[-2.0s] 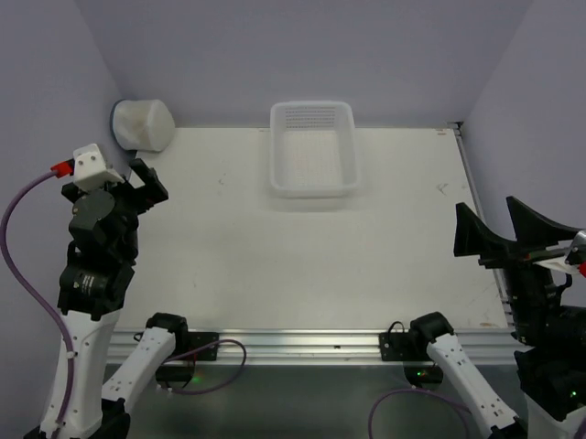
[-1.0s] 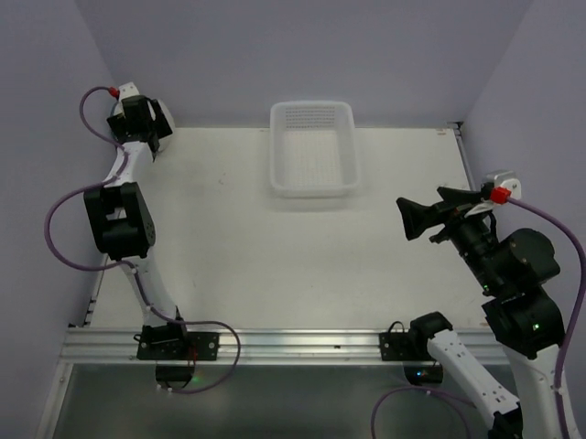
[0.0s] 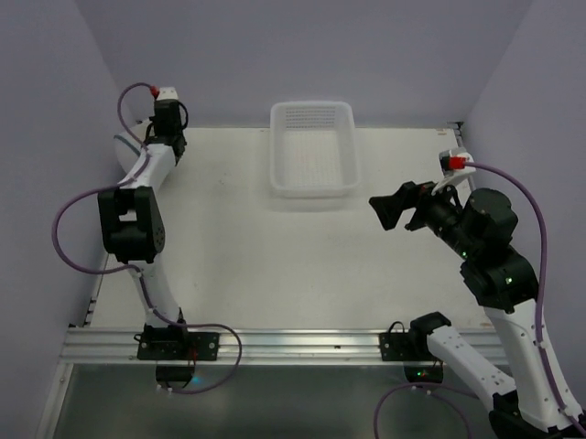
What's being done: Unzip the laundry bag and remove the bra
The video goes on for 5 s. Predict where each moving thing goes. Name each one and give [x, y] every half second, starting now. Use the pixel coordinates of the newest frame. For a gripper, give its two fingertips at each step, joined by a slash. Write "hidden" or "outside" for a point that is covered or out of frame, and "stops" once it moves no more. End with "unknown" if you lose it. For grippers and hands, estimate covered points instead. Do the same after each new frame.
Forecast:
white mesh laundry bag: [146, 151] [204, 206] [267, 241] [273, 243] [273, 243] [273, 240] [273, 233] stops
robot's left gripper: [168, 137]/[168, 137] [223, 211]/[223, 211] [294, 262]/[310, 276] [298, 237]/[331, 250] [237, 189]/[267, 193] [248, 212]/[271, 214] [247, 229]/[268, 228] [249, 244]/[272, 239] [244, 254]/[266, 243] [261, 242]/[263, 241] [268, 242]/[269, 241]
robot's right gripper: [373, 199]/[404, 191] [372, 221]/[401, 210] [385, 224]/[415, 215] [383, 221]/[413, 212] [321, 245]/[343, 241] [284, 271]/[304, 268] [295, 247]/[315, 248] [294, 227]/[315, 226] [303, 225]/[323, 218] [297, 248]/[314, 240] [278, 267]/[288, 262]

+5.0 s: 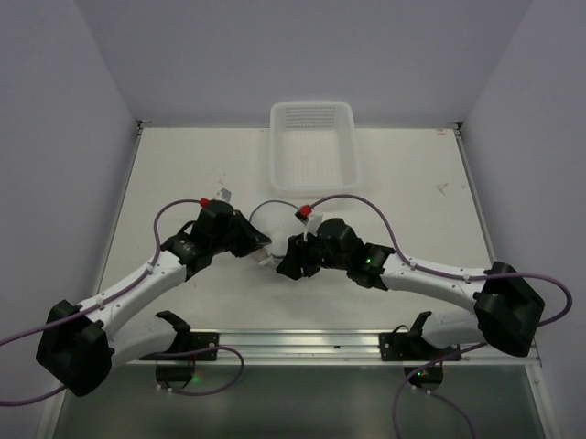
white mesh laundry bag: [276, 232] [276, 232] [276, 232] [275, 234] [286, 236] [306, 238] [305, 241] [303, 241] [292, 237] stops
robot's left gripper: [268, 241]/[269, 240] [270, 239]/[271, 238] [269, 239]/[270, 238] [263, 241]/[264, 240] [261, 242]/[268, 240] [247, 231]/[269, 215] [266, 238]/[278, 229] [276, 236]/[276, 236] [263, 232]/[263, 232] [249, 204]/[277, 197] [265, 249]/[286, 235]
robot's right gripper: [277, 268]/[287, 263] [268, 265]/[276, 261] [271, 261]/[272, 260] [303, 250]/[303, 250] [311, 256]/[311, 256] [279, 249]/[279, 249] [277, 248]/[277, 248] [299, 255]/[299, 255] [330, 246]/[330, 246] [306, 254]/[307, 254] [306, 248]/[326, 244]

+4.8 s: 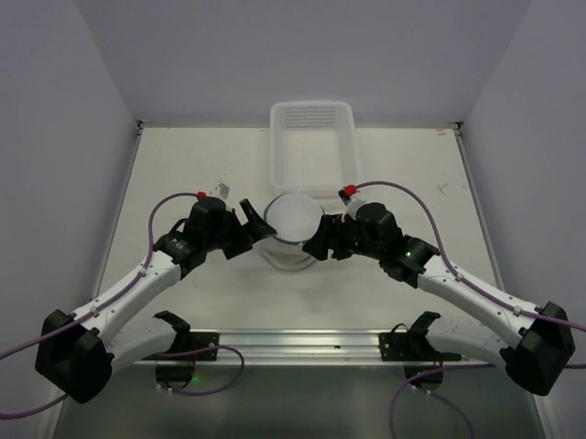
robot's left gripper: [253, 245]/[275, 231] [276, 243]/[289, 231] [283, 236]/[284, 235] [283, 235]/[284, 234] [283, 235]/[284, 234] [268, 231]/[269, 230] [255, 218]/[278, 209] [249, 240]/[269, 226] [269, 235]/[271, 234] [267, 247]/[267, 247] [249, 245]/[270, 233]
robot's right gripper: [304, 247]/[322, 244] [305, 249]/[325, 245] [294, 255]/[308, 252] [287, 251]/[298, 248] [293, 250]/[295, 250] [319, 238]/[319, 238] [300, 251]/[300, 251] [278, 251]/[278, 251] [279, 253]/[279, 253] [314, 255]/[314, 255] [308, 246]/[325, 238]

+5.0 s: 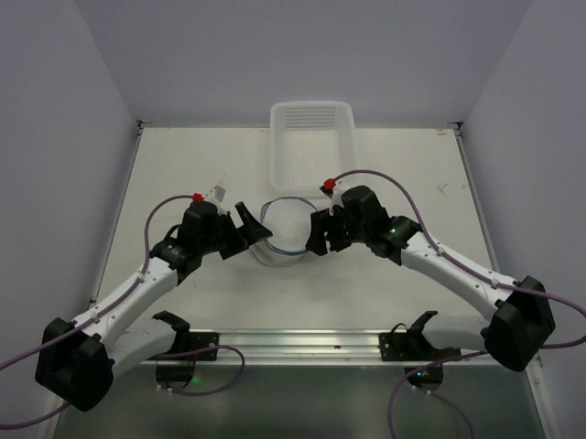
white mesh laundry bag: [285, 232] [285, 232] [285, 238] [283, 241] [282, 243] [282, 243] [282, 244] [282, 244] [283, 248] [286, 253] [302, 261]
robot's left gripper: [248, 245]/[270, 233] [247, 228]/[264, 222] [259, 242]/[261, 242] [265, 240]/[266, 239] [262, 242]/[265, 241] [261, 242]/[263, 241] [260, 247]/[263, 246] [261, 247]/[263, 246] [260, 250]/[262, 249] stops
robot's right gripper: [308, 246]/[325, 238] [294, 213]/[320, 207] [271, 224]/[297, 219] [269, 228]/[294, 223] [285, 216]/[285, 216] [281, 218]/[296, 213] [261, 232]/[289, 220] [260, 233]/[287, 219] [265, 231]/[293, 216] [299, 228]/[331, 217] [337, 270]/[370, 265]

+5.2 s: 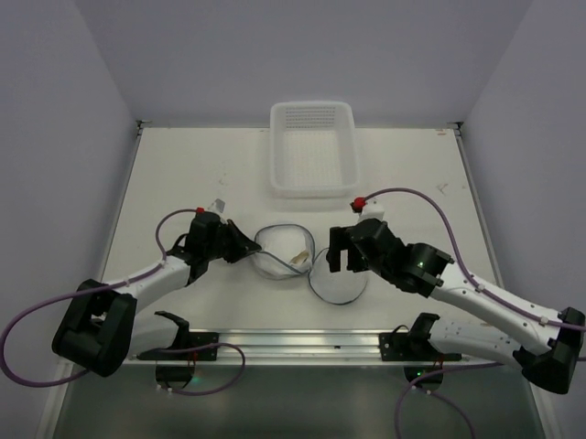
white mesh laundry bag: [309, 263] [308, 263] [308, 263] [306, 261] [301, 251] [306, 253] stops
white bra: [283, 248] [282, 248] [280, 249] [278, 247] [274, 244] [273, 232] [290, 141] [305, 134] [309, 148] [309, 153] [309, 154]
robot's right gripper: [328, 256]/[359, 252] [279, 244]/[306, 236] [272, 249]/[293, 240] [279, 244]/[279, 243] [279, 240]/[279, 240] [274, 221]/[274, 221] [301, 128]/[302, 127] [306, 125]/[306, 125] [308, 125]/[319, 124] [302, 150]/[326, 144] [276, 249]/[290, 238]

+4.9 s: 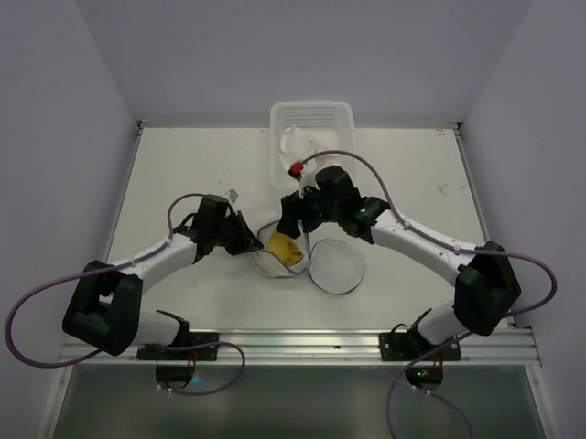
white mesh laundry bag: [307, 255] [306, 256] [306, 256] [305, 257] [304, 263] [301, 270] [302, 275] [302, 275] [302, 274] [297, 265] [289, 253]
yellow bra: [284, 248] [283, 250] [282, 249] [281, 251] [279, 253] [267, 257] [276, 220] [303, 156] [316, 161] stops
robot's left gripper: [262, 246]/[262, 246] [260, 247]/[260, 247] [256, 251]/[256, 251] [256, 251]/[256, 251] [254, 253]/[254, 253] [253, 251]/[253, 251] [252, 249]/[252, 249] [252, 253]/[252, 253] [253, 251]/[253, 251] [252, 244]/[252, 244] [235, 236]/[235, 236]
robot's right gripper: [278, 228]/[293, 217] [270, 257]/[284, 247] [265, 244]/[280, 233] [262, 251]/[280, 240] [274, 253]/[275, 253] [262, 253]/[262, 253] [272, 212]/[272, 212] [304, 138]/[304, 138] [308, 152]/[326, 154] [337, 172]/[361, 177] [328, 259]/[350, 262]

